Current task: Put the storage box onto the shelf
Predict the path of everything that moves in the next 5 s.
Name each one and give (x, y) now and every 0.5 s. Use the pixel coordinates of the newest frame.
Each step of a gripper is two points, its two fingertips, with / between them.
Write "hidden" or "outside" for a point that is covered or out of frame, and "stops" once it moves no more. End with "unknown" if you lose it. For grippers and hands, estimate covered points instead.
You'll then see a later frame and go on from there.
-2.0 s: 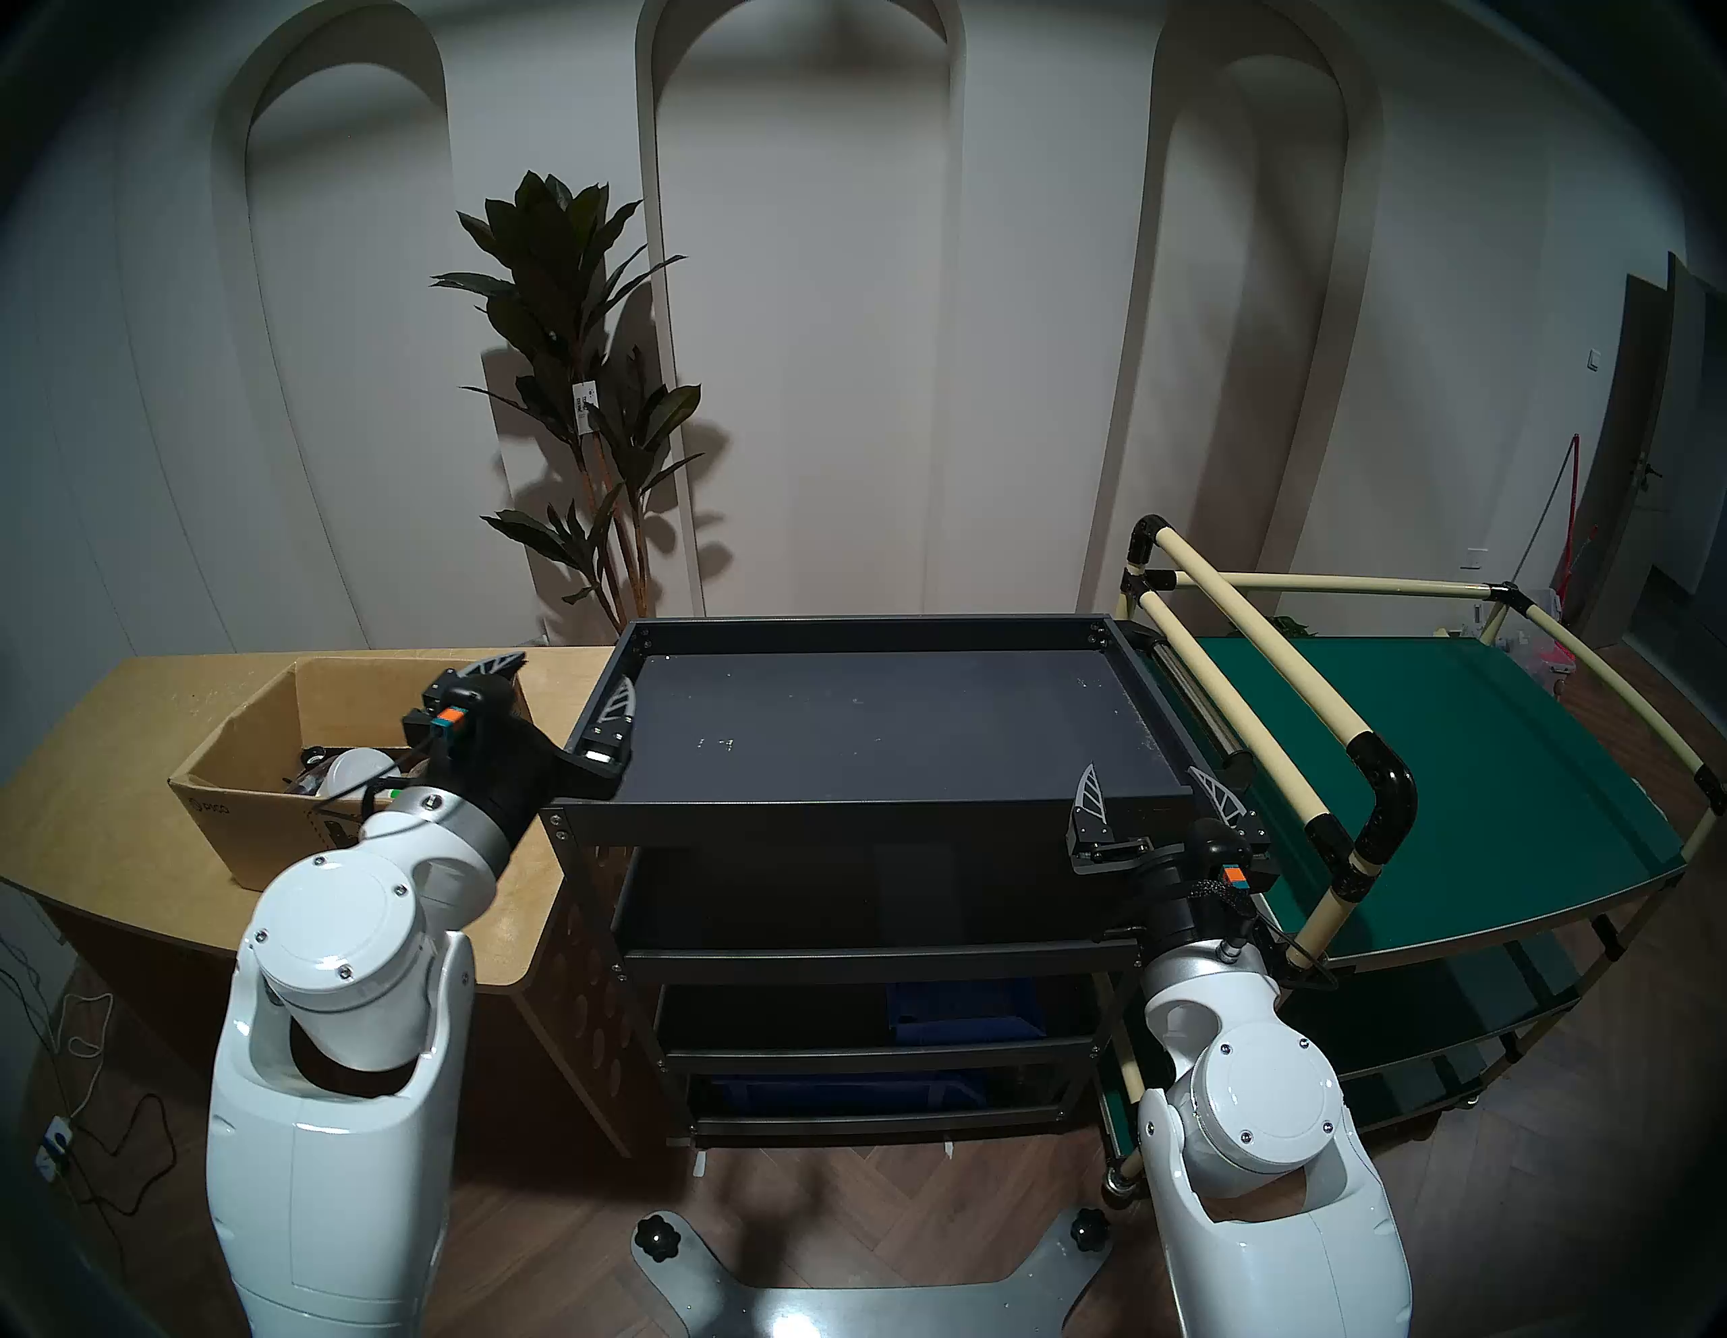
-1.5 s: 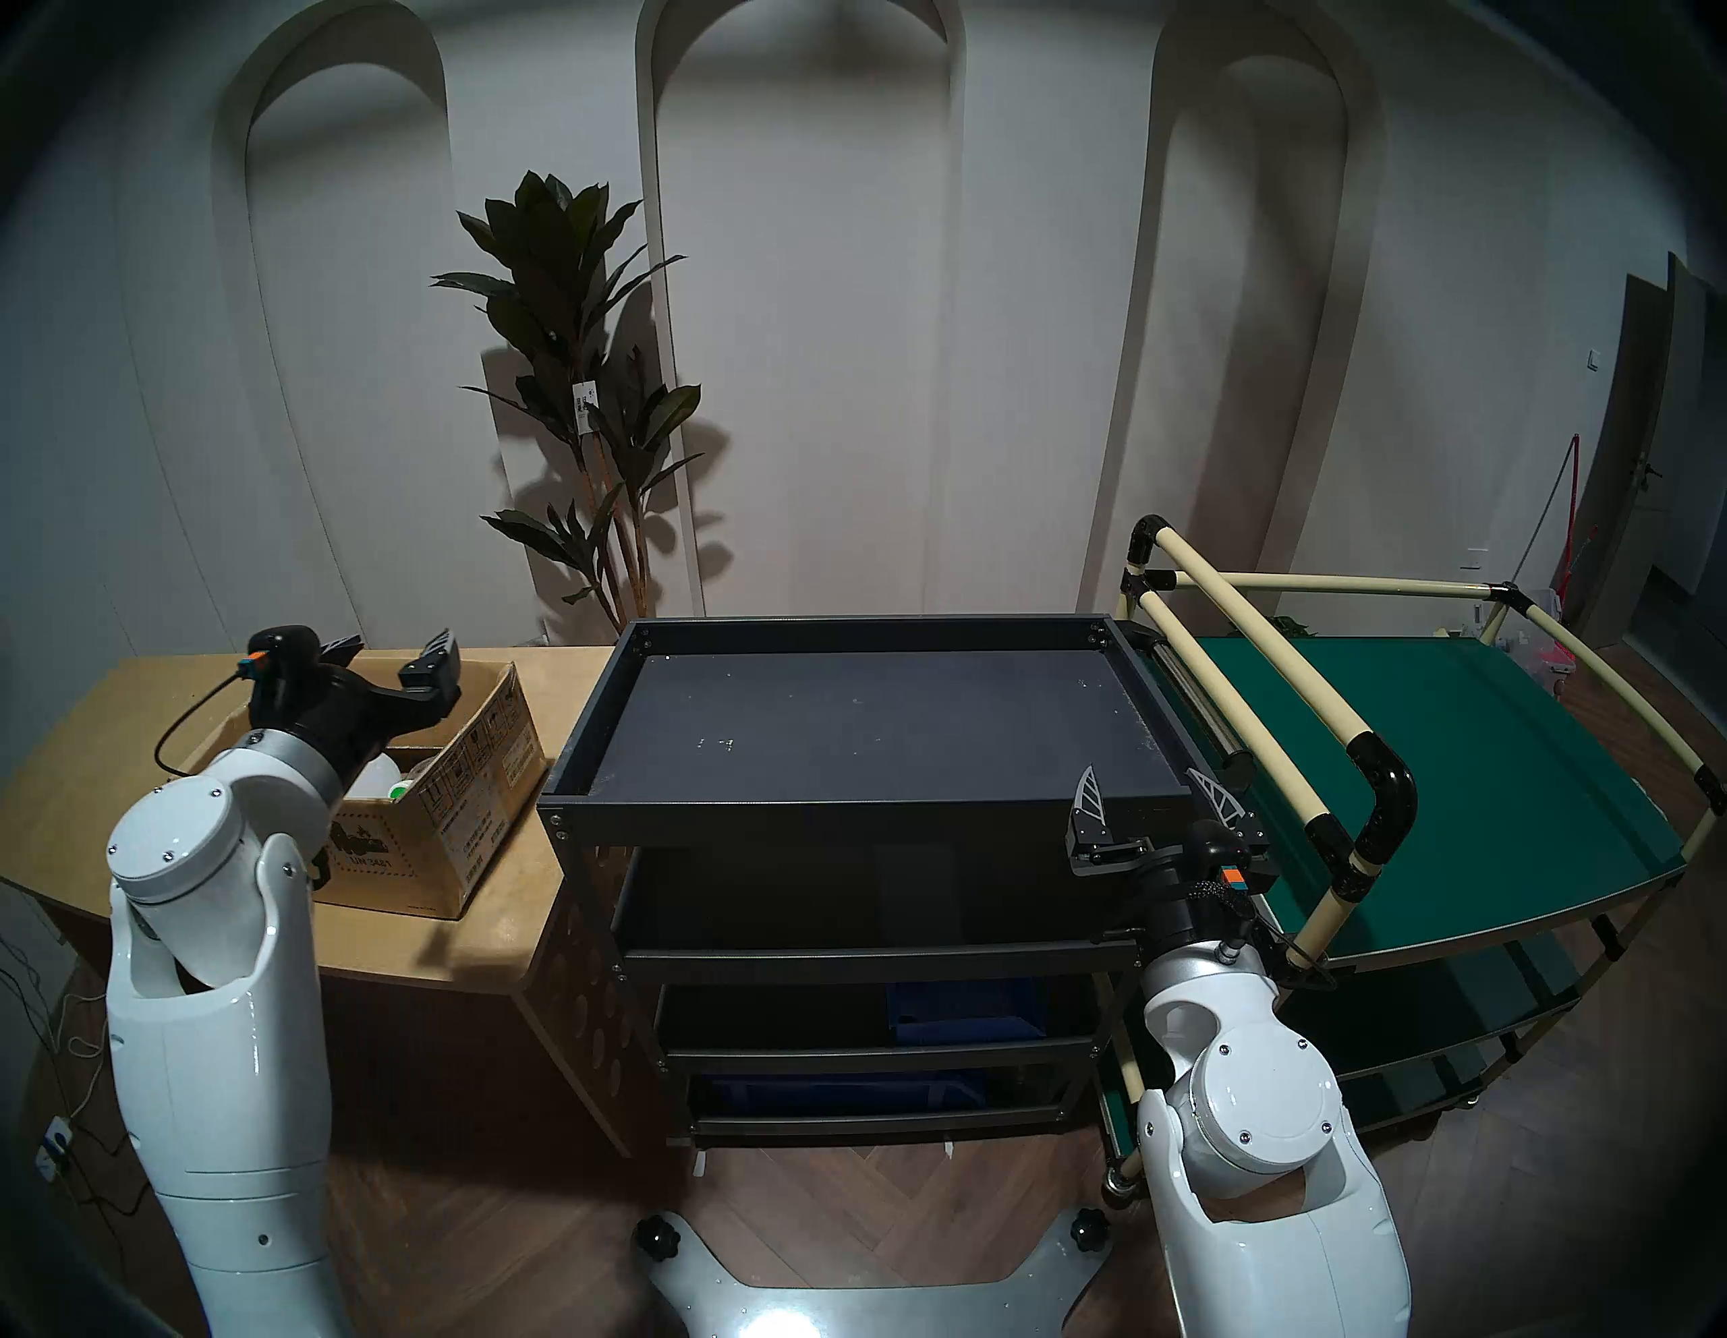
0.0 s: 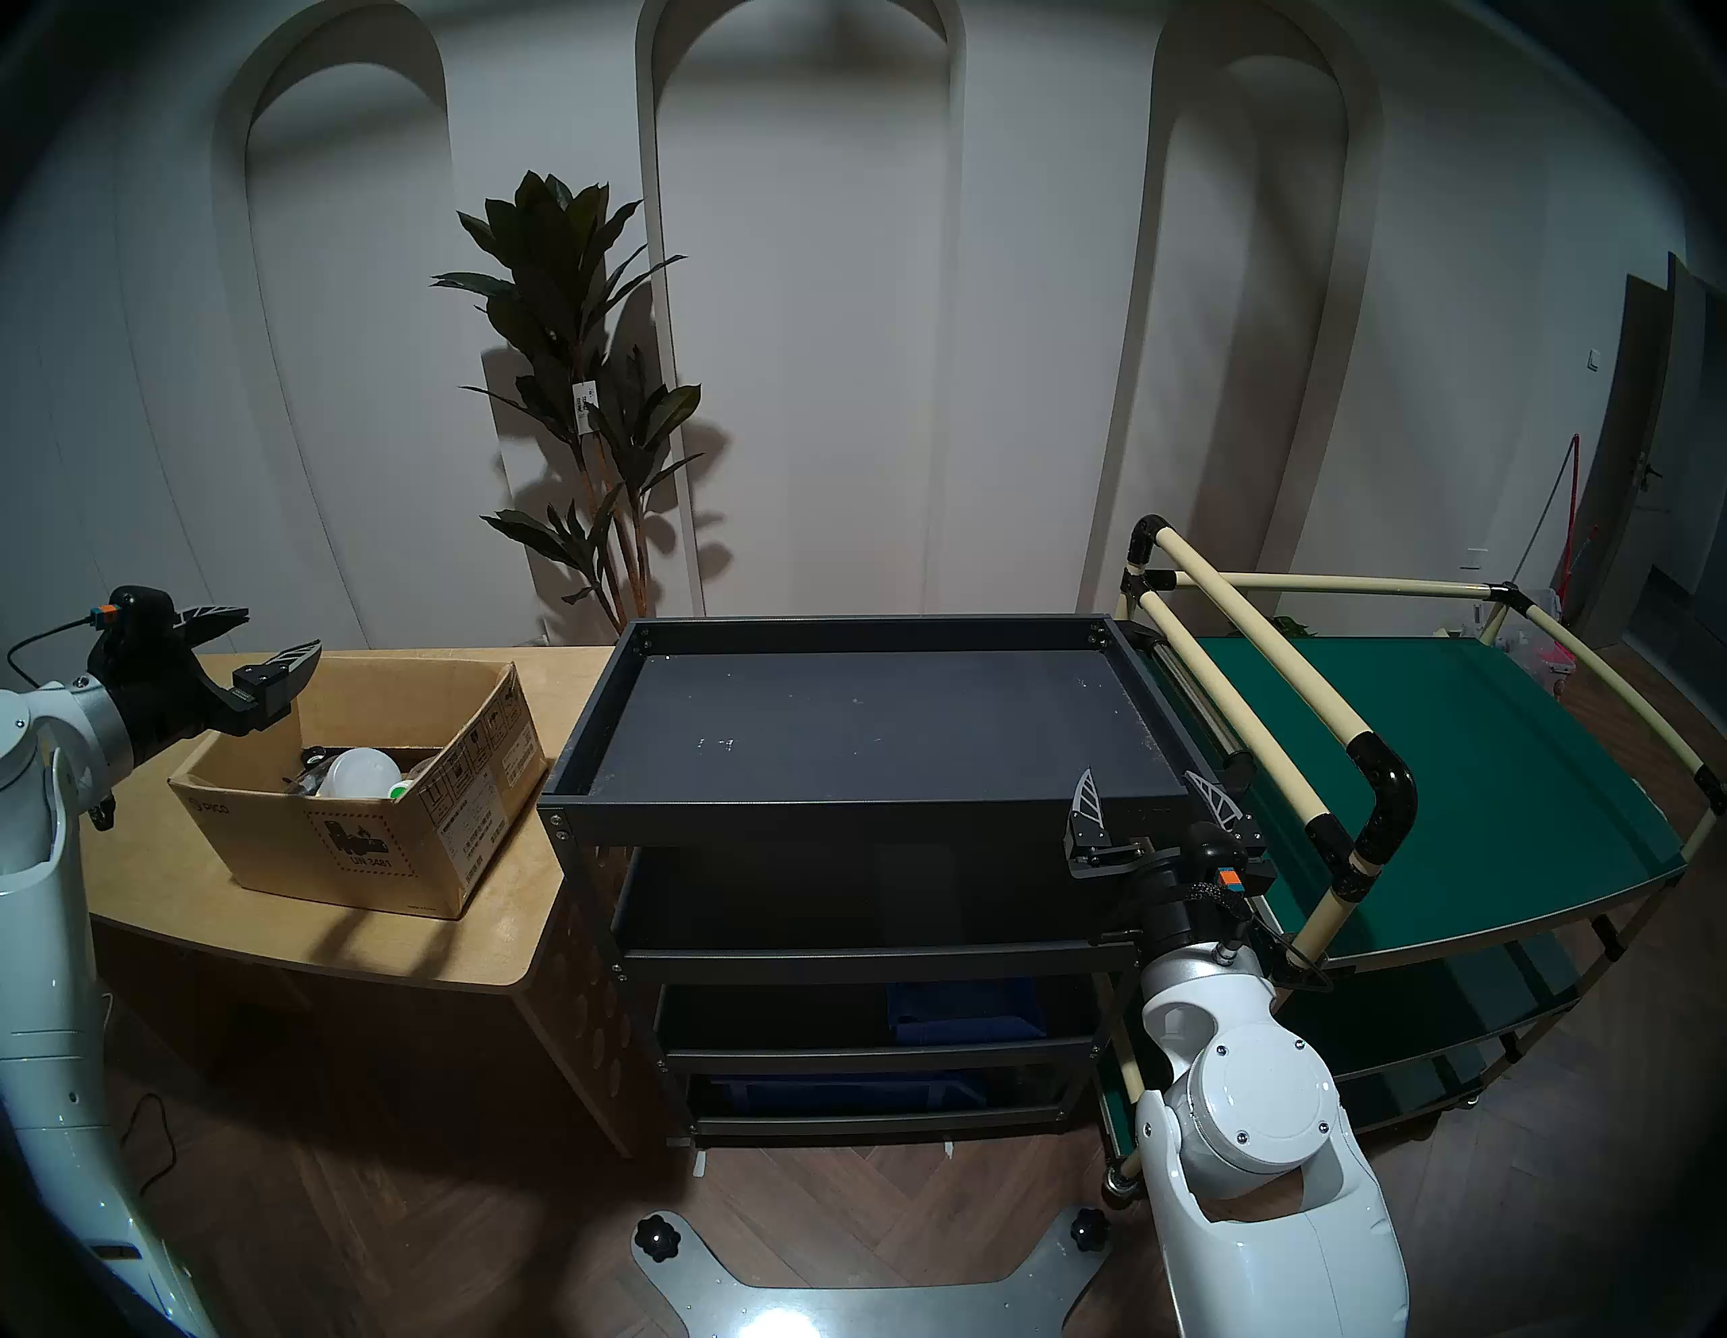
robot's left gripper: (243, 606)/(314, 641) (312, 680)/(362, 736) (304, 757)/(331, 830) (263, 798)/(255, 882) (257, 768)/(224, 849) (277, 752)/(244, 831) (309, 767)/(279, 843) (313, 802)/(282, 874) (309, 828)/(273, 896) (311, 845)/(303, 858) (335, 829)/(330, 843)

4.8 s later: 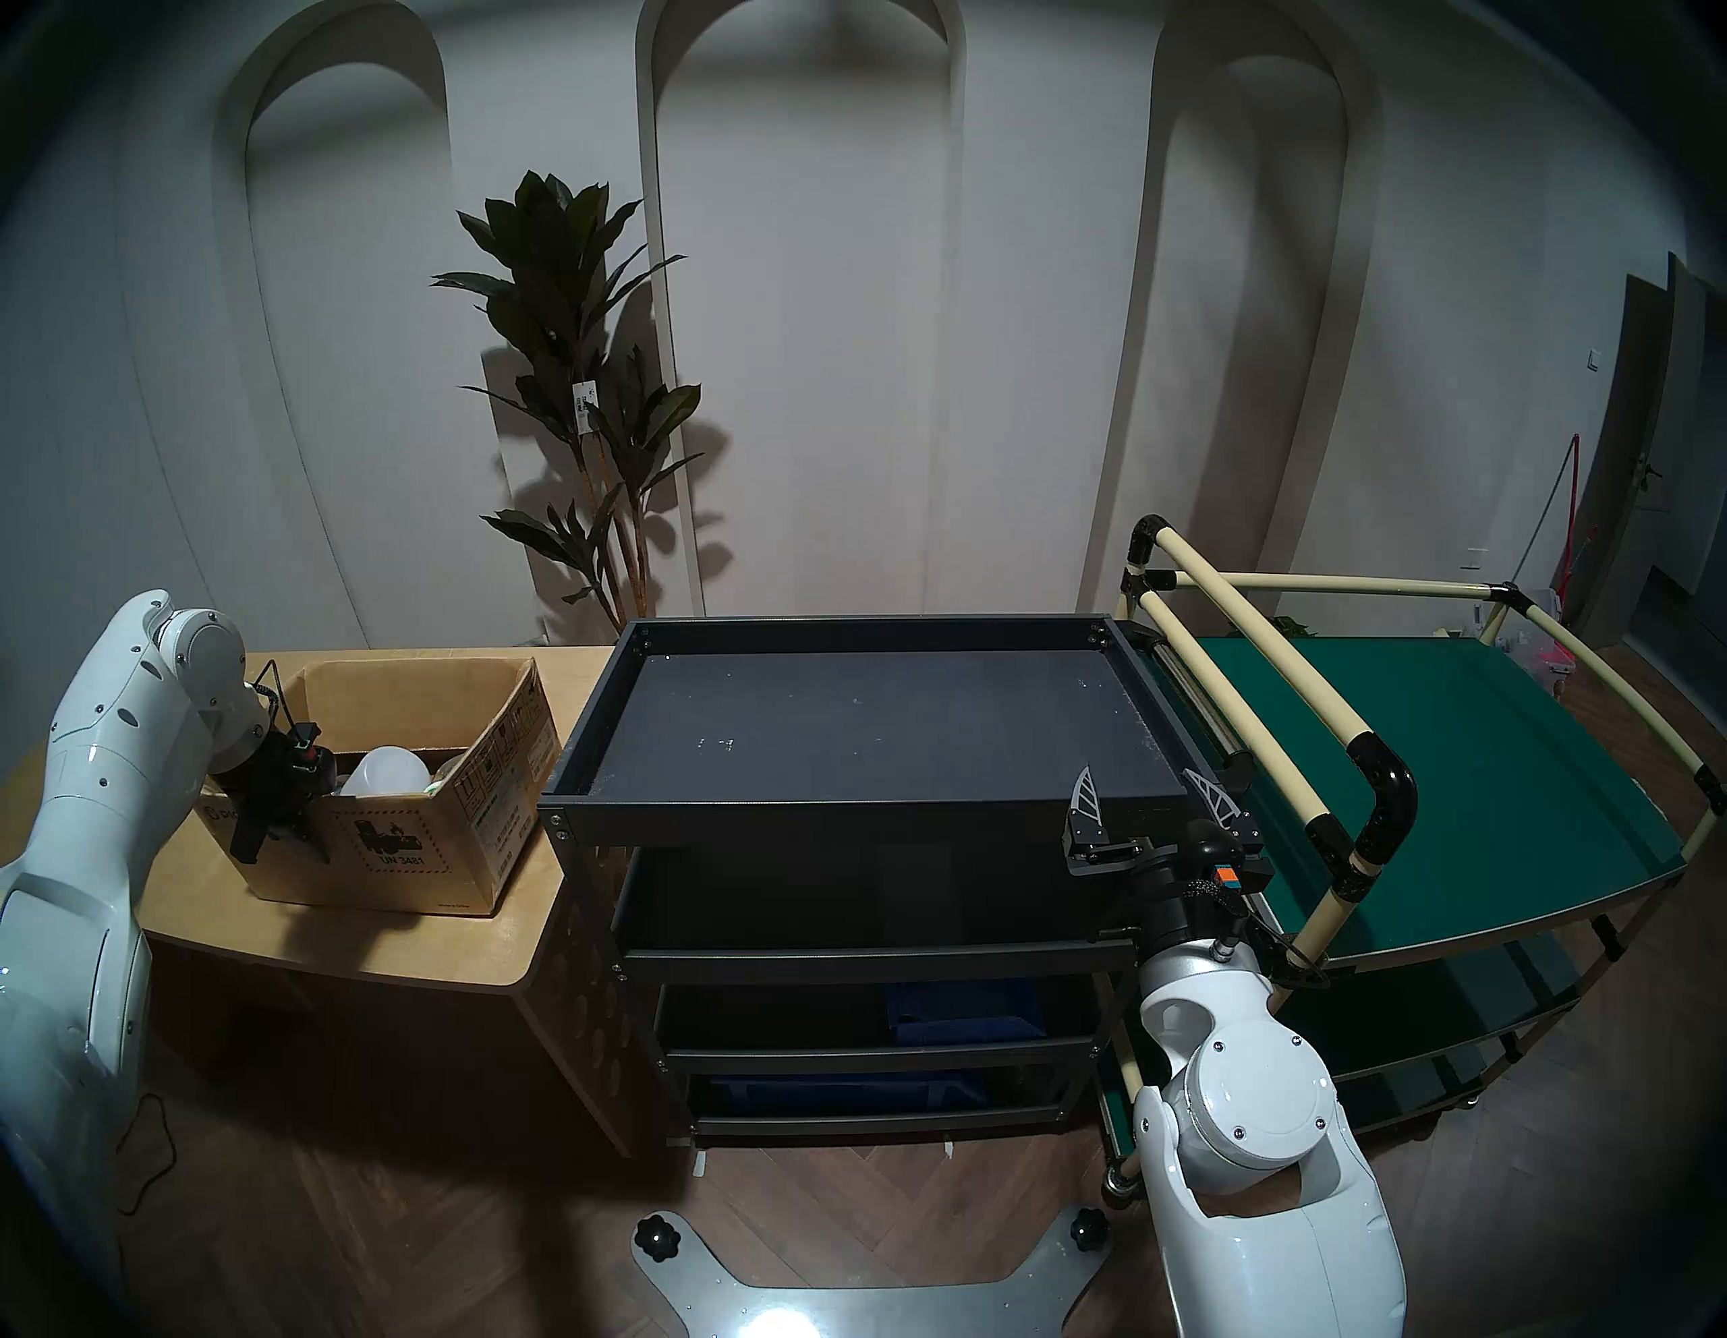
open cardboard box: (386, 780) (370, 776) (358, 747) (349, 704) (352, 666) (378, 629) (426, 607) (513, 553) (597, 547) (673, 540) (745, 542)
robot's left gripper: (331, 836)/(324, 850) (321, 831)/(316, 843) (300, 804)/(294, 816) (295, 752)/(290, 765) (284, 722)/(279, 735) (330, 679)/(325, 692) (386, 654)/(381, 666) (478, 603)/(474, 615) (573, 596)/(569, 608) (640, 591)/(636, 603) (720, 590)/(717, 602)

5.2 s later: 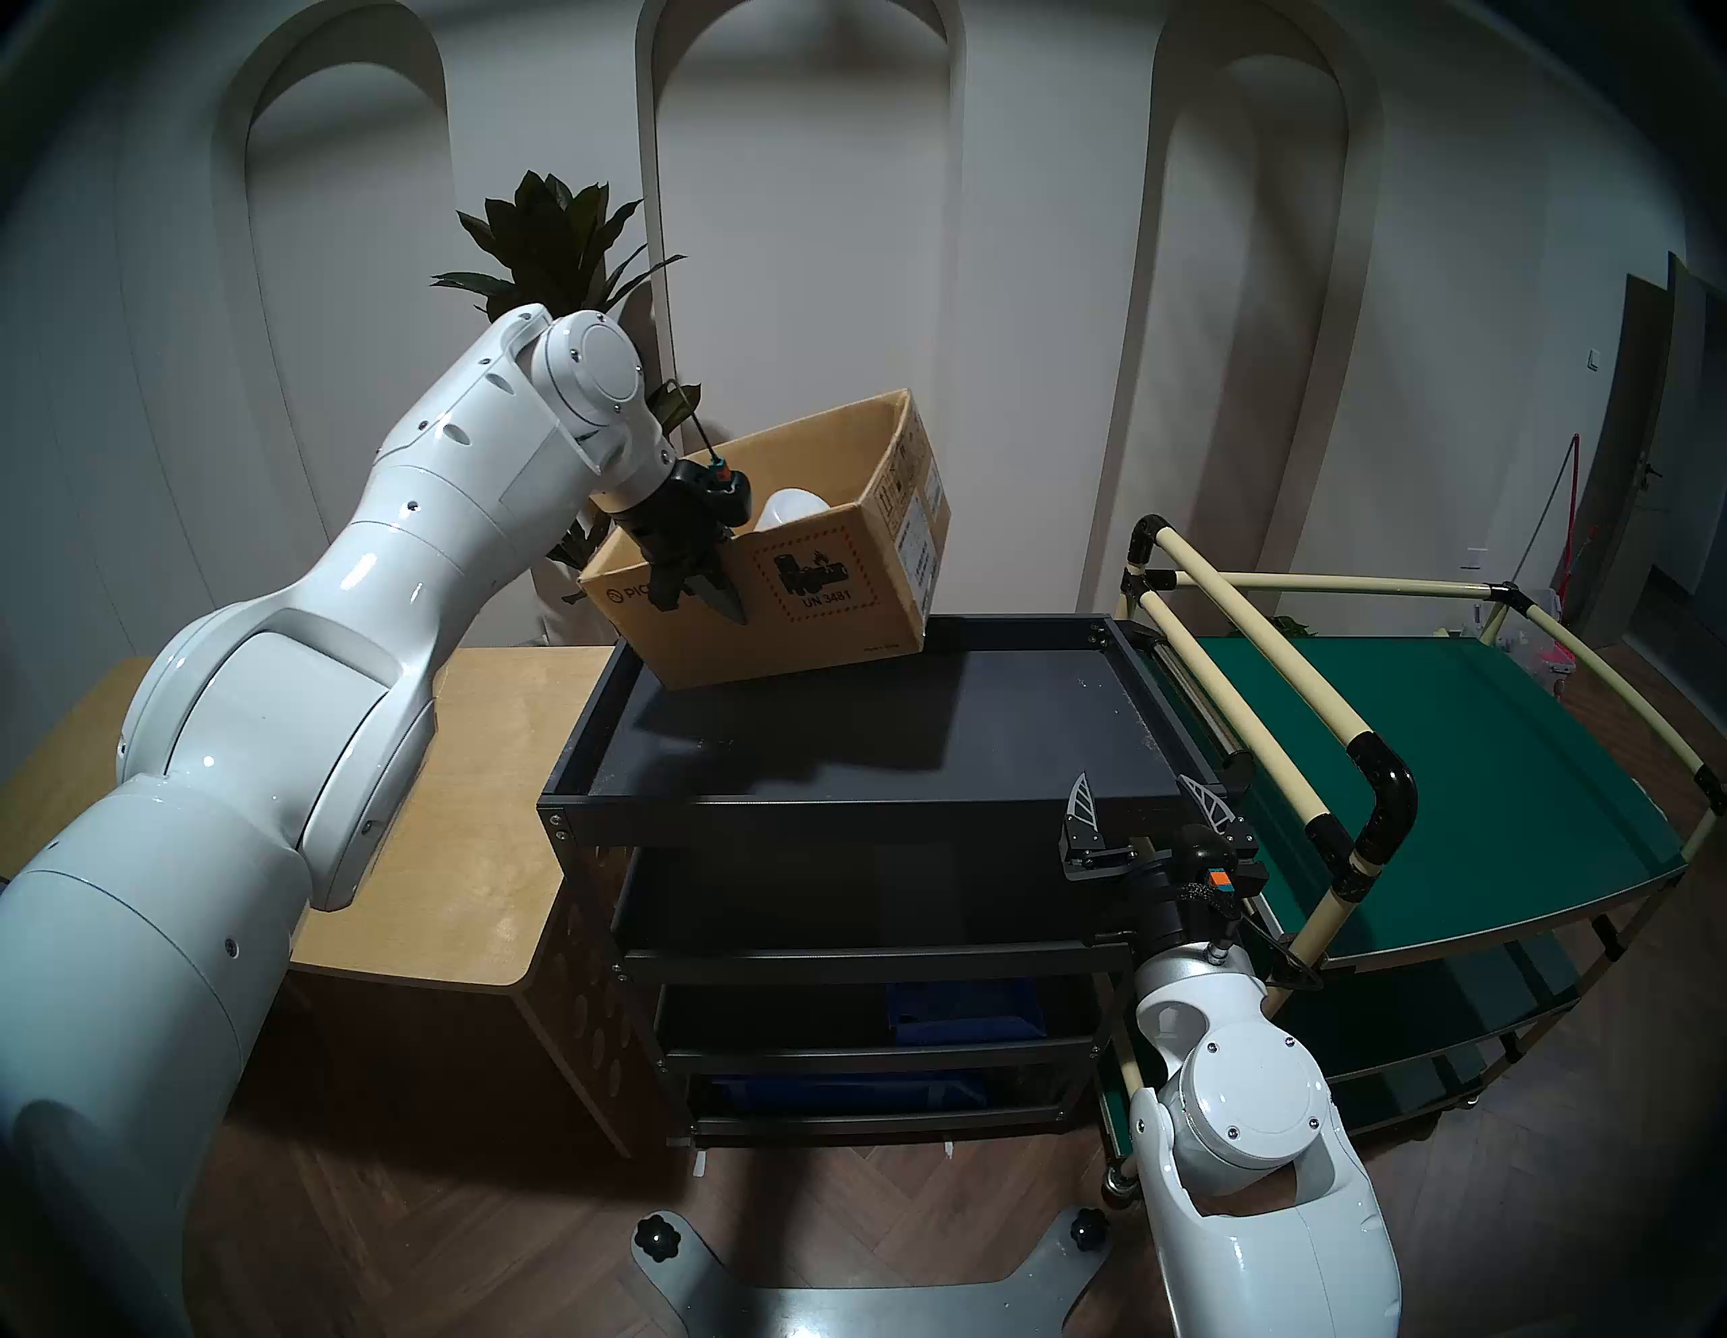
open cardboard box: (774, 545) (816, 580) (838, 610) (861, 626) (882, 647) (893, 645) (909, 645) (914, 645) (902, 659) (881, 674) (851, 688)
robot's left gripper: (750, 597)/(747, 609) (799, 632)/(796, 643) (829, 666)/(827, 677) (861, 688)/(860, 699) (896, 689)/(897, 699) (913, 686)/(916, 695) (938, 691)/(942, 700) (937, 697)/(942, 706) (926, 726)/(929, 736) (900, 753)/(903, 763) (865, 772)/(867, 784)

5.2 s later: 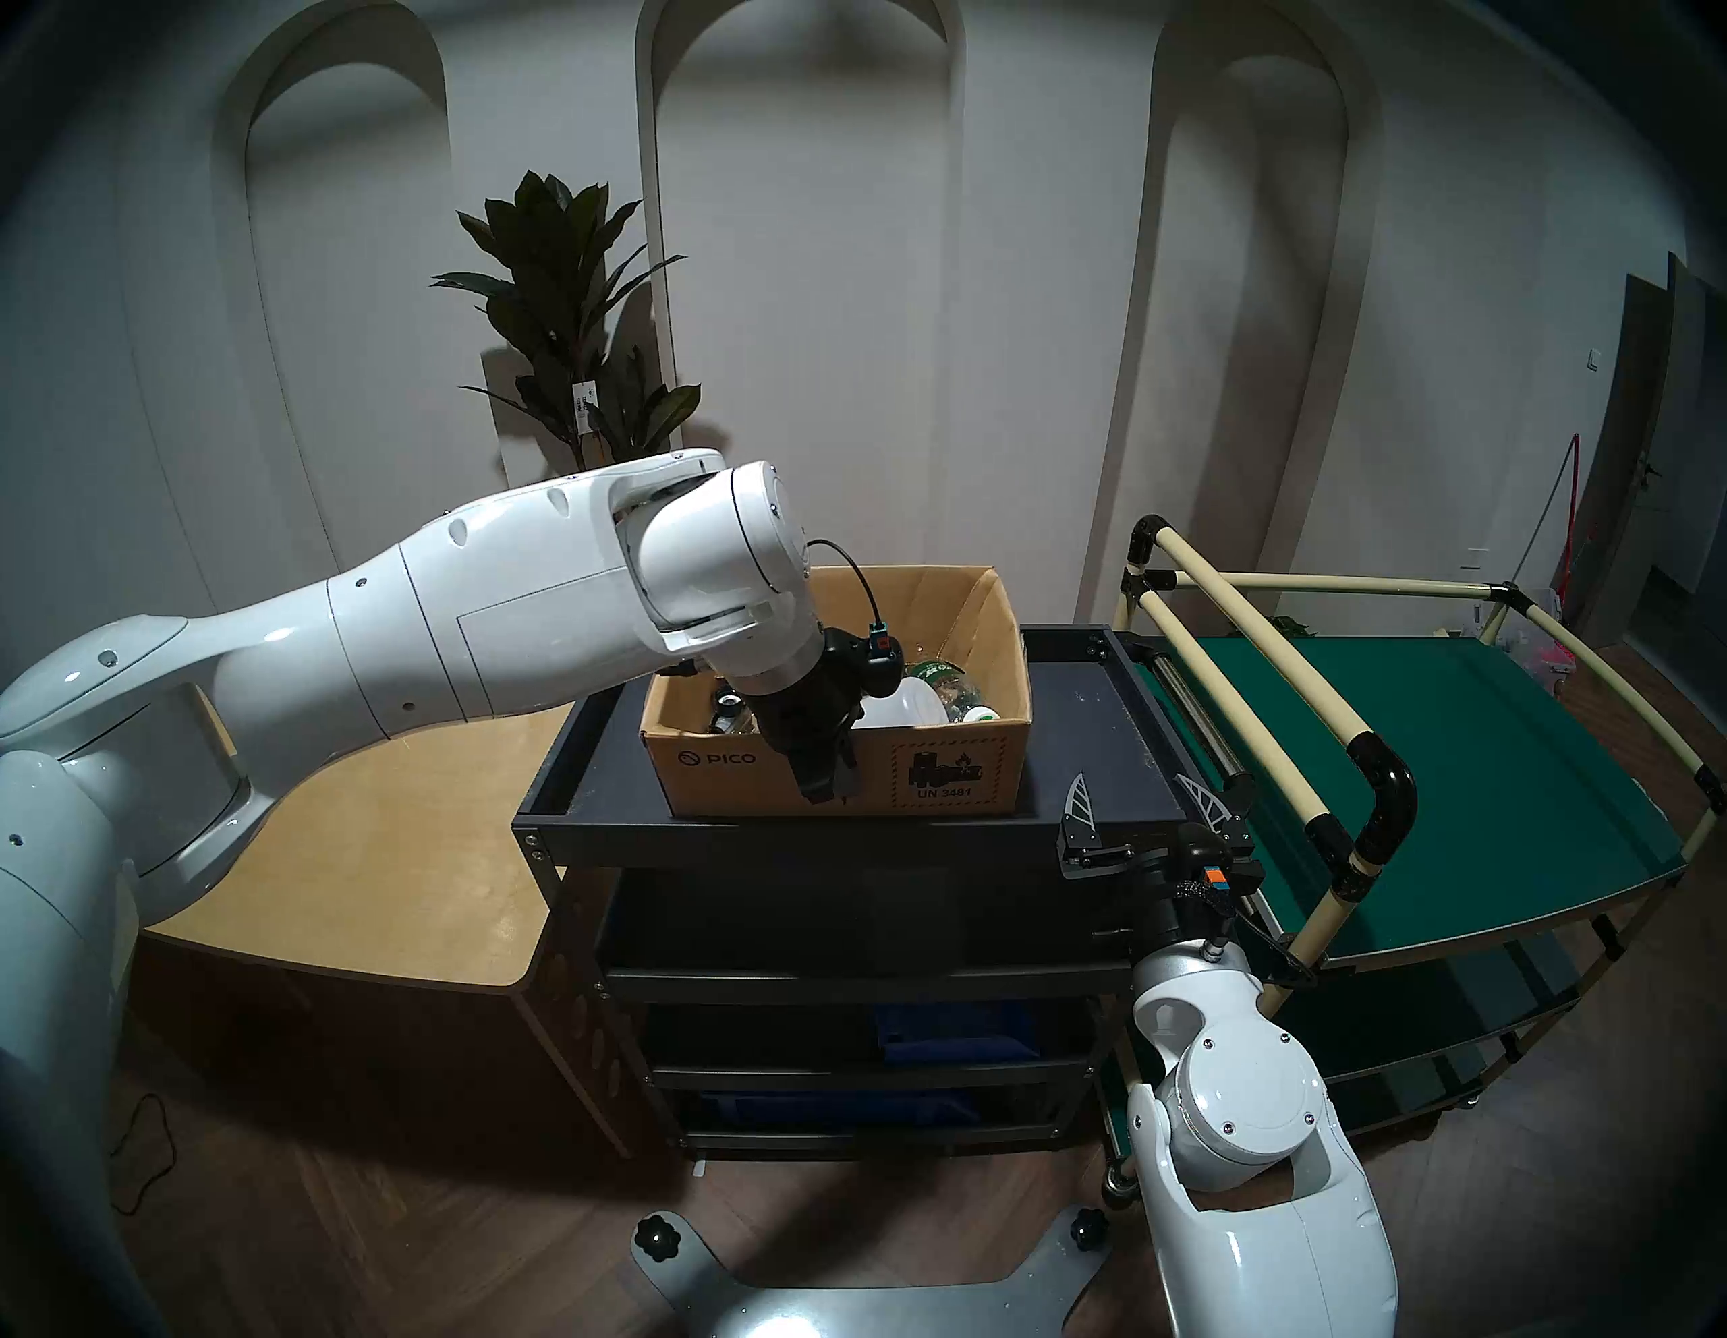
open cardboard box: (839, 693) (818, 699) (804, 695) (782, 695) (768, 711) stops
robot's left gripper: (852, 777)/(853, 788) (828, 781)/(828, 793) (799, 795)/(796, 814) (775, 804)/(747, 872) (737, 782)/(689, 842) (759, 714)/(692, 765) (775, 649)/(709, 712) (729, 553)/(693, 629) (641, 517)/(630, 595) (535, 516)/(547, 590) (440, 532)/(470, 600)

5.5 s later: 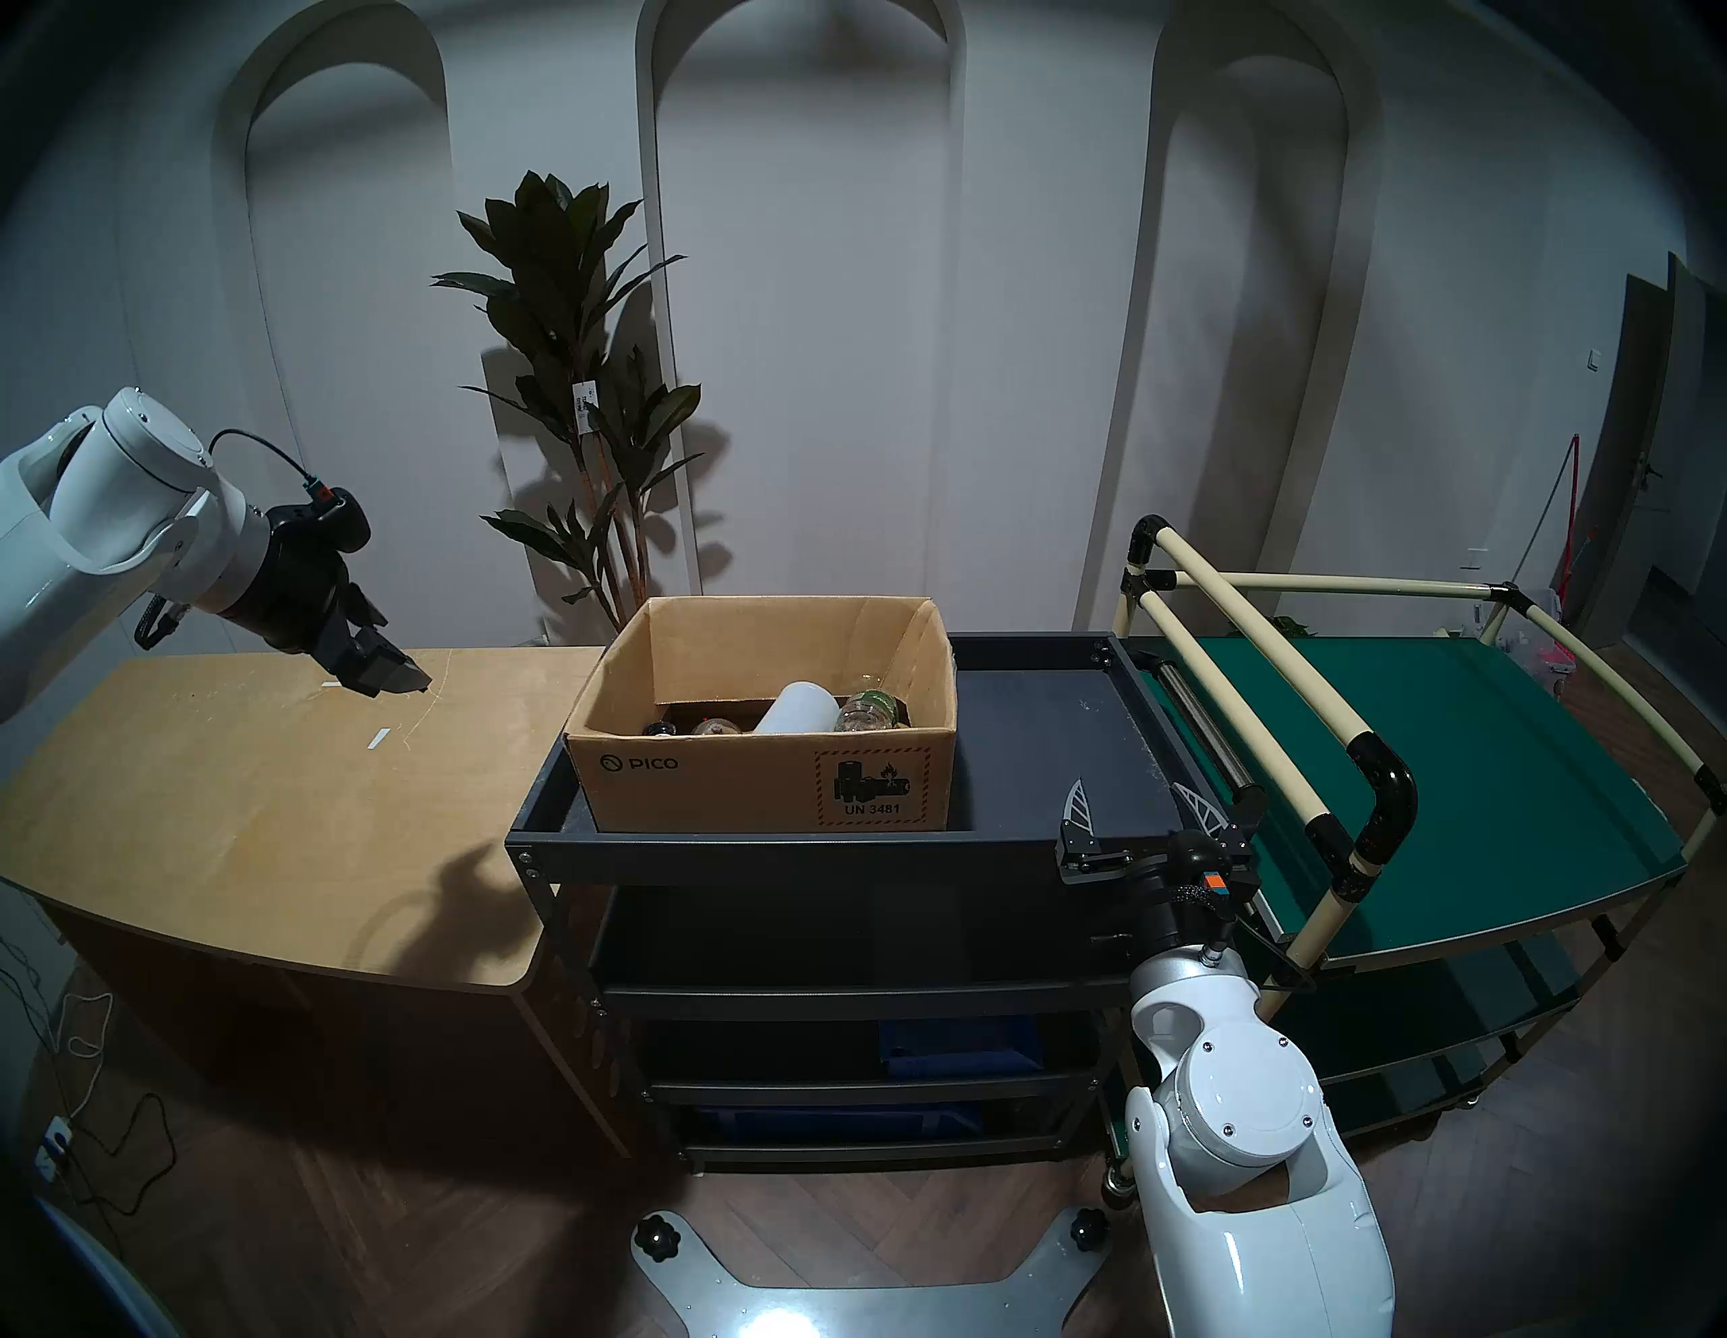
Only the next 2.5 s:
robot's left gripper: (384, 621)/(424, 674) (394, 664)/(437, 706) (441, 632)/(485, 666) (463, 560)/(514, 585) (488, 567)/(544, 584) (484, 553)/(546, 563)

